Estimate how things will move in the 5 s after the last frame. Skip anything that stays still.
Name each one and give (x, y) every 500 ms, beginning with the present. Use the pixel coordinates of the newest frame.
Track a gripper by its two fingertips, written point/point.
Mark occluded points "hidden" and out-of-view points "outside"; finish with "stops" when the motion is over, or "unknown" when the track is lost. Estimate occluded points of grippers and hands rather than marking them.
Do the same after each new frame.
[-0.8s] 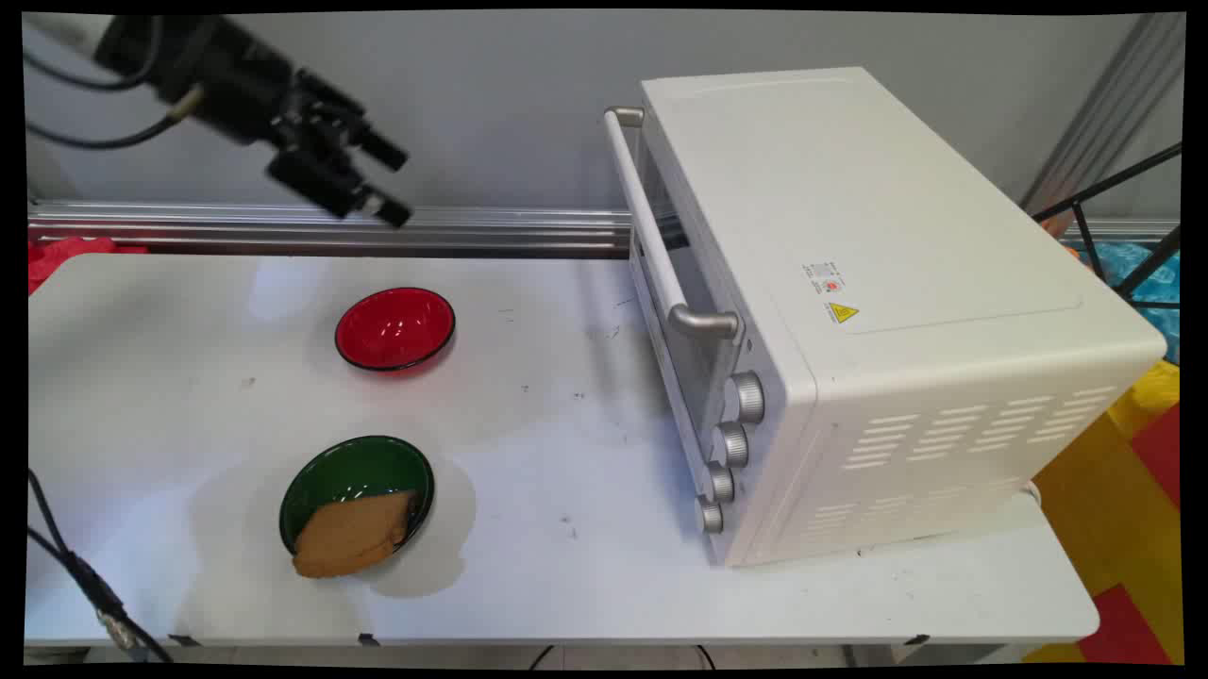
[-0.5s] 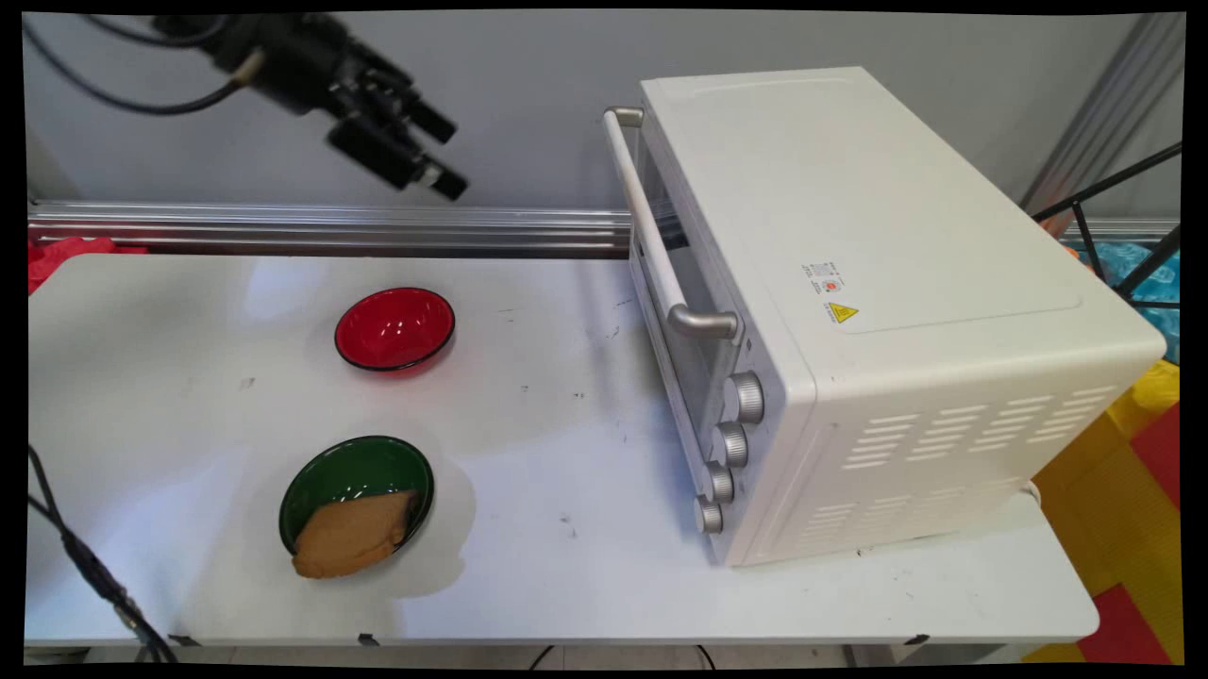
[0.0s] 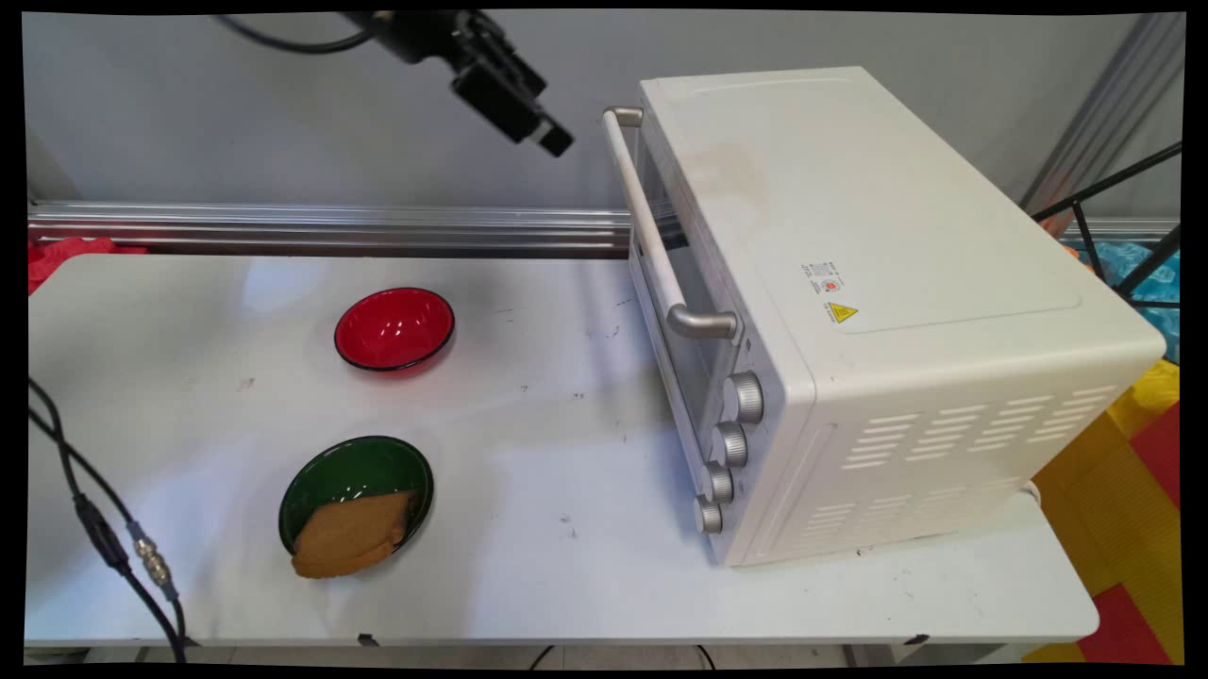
white oven door with glass and handle: (672, 281) (672, 281) (672, 281) (672, 281) (672, 281) (672, 281) (671, 281) (662, 282) (641, 286) (619, 293) (605, 300)
black robot gripper: (564, 147)/(542, 89) (589, 153)/(568, 99) (613, 159)/(594, 110) (636, 167)/(619, 122) (653, 182)/(636, 139) (667, 196)/(650, 155) (668, 206)/(651, 167) (648, 217)/(633, 179) (610, 236)/(594, 194) (570, 249)/(554, 208) (548, 261)/(531, 222)

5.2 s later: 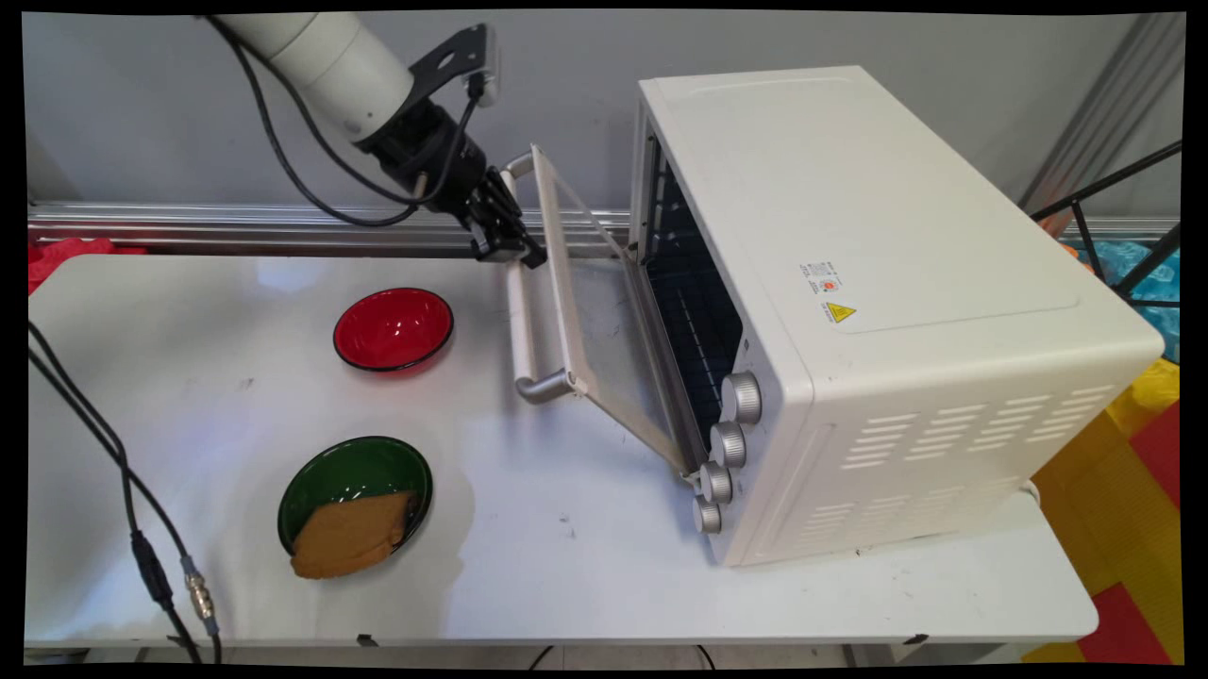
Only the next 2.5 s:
white oven door with glass and handle: (600, 304) (590, 310) (583, 315) (576, 323) (571, 330) (566, 336)
black robot gripper: (540, 264)/(523, 226) (524, 278)/(507, 240) (515, 292)/(498, 253) (504, 303)/(487, 263) (493, 312)/(476, 273) (485, 321)/(468, 281)

